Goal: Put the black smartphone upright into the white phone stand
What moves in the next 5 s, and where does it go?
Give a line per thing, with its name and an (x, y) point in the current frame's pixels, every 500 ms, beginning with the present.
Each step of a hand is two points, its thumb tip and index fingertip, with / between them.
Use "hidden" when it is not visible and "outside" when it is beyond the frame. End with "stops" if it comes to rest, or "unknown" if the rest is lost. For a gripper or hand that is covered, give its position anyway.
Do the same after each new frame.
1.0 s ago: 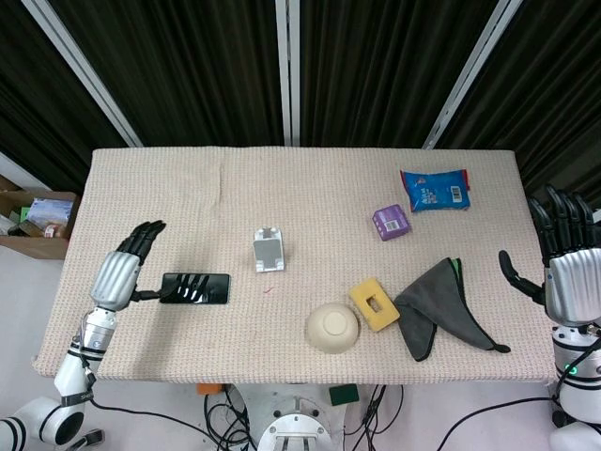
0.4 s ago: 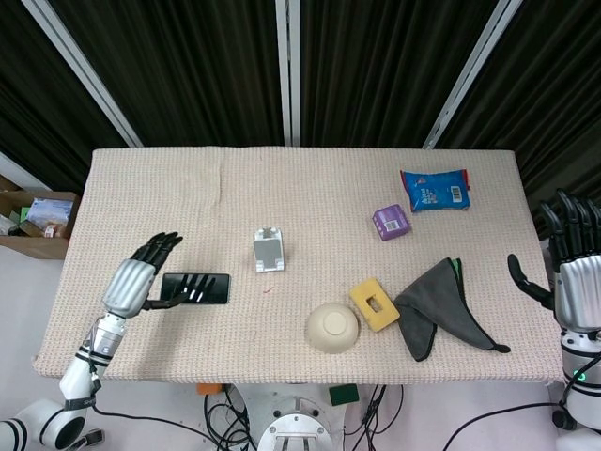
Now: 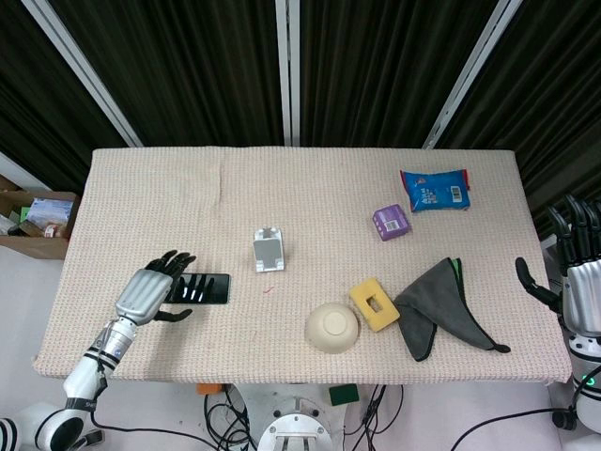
black smartphone: (195, 288) (195, 288) (195, 288) (195, 288) (193, 289) (198, 289) (198, 285) (194, 254) (226, 230) (253, 232) (266, 237)
left robot hand: (192, 311)/(195, 257) (196, 311)/(202, 265) (188, 307)/(193, 267) (189, 306)/(192, 269) (181, 303)/(193, 268) (184, 302)/(196, 266) (184, 299)/(196, 263) (177, 264)/(192, 231) (202, 232)/(222, 197) (231, 229)/(262, 202) (246, 232)/(280, 210)
right robot hand: (519, 258)/(550, 208) (519, 257)/(549, 207) (518, 257)/(547, 208) (518, 258)/(547, 208) (518, 258)/(546, 209) (518, 259)/(546, 209) (519, 260)/(546, 210) (525, 260)/(556, 210) (536, 261)/(571, 210) (542, 262)/(579, 212) (547, 263)/(584, 215)

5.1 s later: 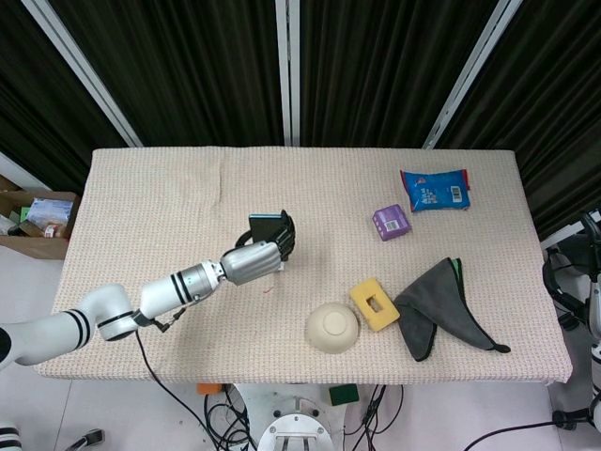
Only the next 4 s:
left robot hand: (249, 233)/(283, 211) (254, 237)/(285, 213) (251, 238)/(283, 216) (250, 241)/(281, 219) (249, 242)/(280, 219) (249, 242)/(281, 219) (244, 240)/(285, 229) (205, 232)/(236, 207) (127, 285)/(112, 234)
right robot hand: (547, 263)/(585, 215) (546, 269)/(576, 221) (544, 268)/(573, 221) (542, 267)/(571, 220) (541, 267)/(569, 220) (542, 267)/(571, 220) (544, 267)/(572, 220) (550, 275)/(585, 245) (560, 313)/(586, 274)

